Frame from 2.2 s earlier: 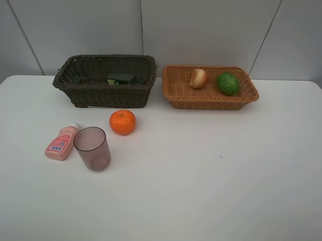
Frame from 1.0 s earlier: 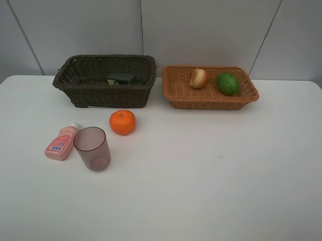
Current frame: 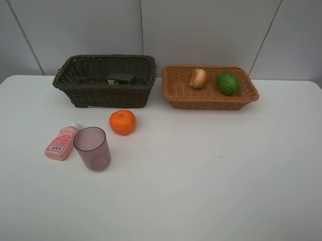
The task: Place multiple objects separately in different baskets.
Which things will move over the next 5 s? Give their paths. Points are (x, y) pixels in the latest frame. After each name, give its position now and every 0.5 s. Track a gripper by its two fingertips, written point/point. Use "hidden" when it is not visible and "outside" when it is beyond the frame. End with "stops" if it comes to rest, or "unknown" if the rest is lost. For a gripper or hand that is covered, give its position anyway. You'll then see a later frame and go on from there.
left gripper: outside outside outside outside outside outside (49, 134)/(13, 126) (87, 138)/(53, 125) (101, 151)/(70, 134) (105, 155)/(73, 136) (109, 160)/(75, 139)

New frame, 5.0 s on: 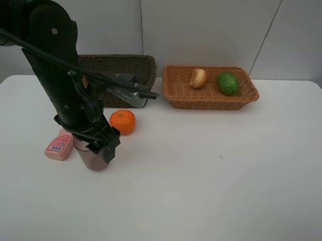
translucent purple cup: (93, 148) (93, 148) (93, 148) (93, 148) (93, 148) (93, 149) (94, 151) (93, 150) (92, 146) (86, 124) (76, 80)
left gripper: (109, 160)/(75, 139) (111, 162)/(77, 140) (112, 169)/(78, 144) (112, 175)/(80, 148) (114, 176)/(82, 150) (113, 175)/(86, 153) (106, 167)/(95, 158) (106, 166)/(94, 157) (106, 162)/(94, 153) (103, 139)/(90, 130) (96, 93)/(82, 85)

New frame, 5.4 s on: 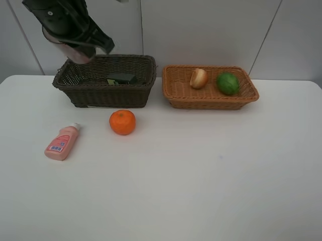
translucent purple cup: (68, 44) (46, 37) (62, 49) (80, 61) (85, 65) (91, 72) stops
left gripper: (91, 56)/(76, 48) (67, 45)/(53, 41) (78, 55)/(66, 53) (92, 65)/(81, 63) (97, 65)/(80, 64) (104, 65)/(74, 61) (105, 63)/(75, 55) (101, 51)/(75, 39) (93, 47)/(65, 31) (89, 52)/(59, 33) (75, 85)/(39, 69)

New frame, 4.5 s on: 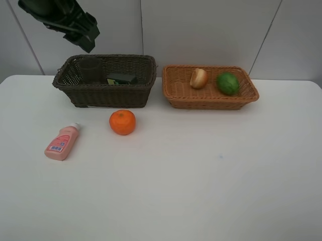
left gripper: (89, 52)/(58, 34) (74, 87)/(38, 71) (63, 117)/(26, 105) (66, 134)/(32, 128) (75, 138)/(44, 134) (78, 139)/(47, 135) (80, 140)/(50, 136) (81, 143)/(52, 140) (80, 144)/(53, 140) (75, 144)/(54, 141) (72, 141)/(52, 138)

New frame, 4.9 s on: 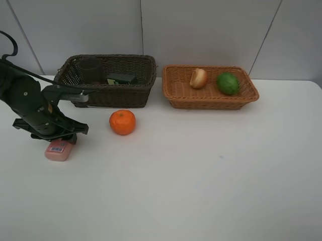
pink bottle with white cap: (61, 143) (52, 124) (59, 91) (87, 64) (114, 36) (132, 47) (136, 51) (139, 71) stops
left gripper: (73, 144)/(53, 141) (65, 125)/(43, 122) (70, 90)/(49, 91) (96, 64)/(79, 65) (122, 38)/(110, 38) (140, 51)/(128, 50) (144, 55)/(132, 54) (150, 55)/(129, 54) (150, 55)/(129, 54) (139, 45)/(120, 44) (113, 55)/(84, 51)

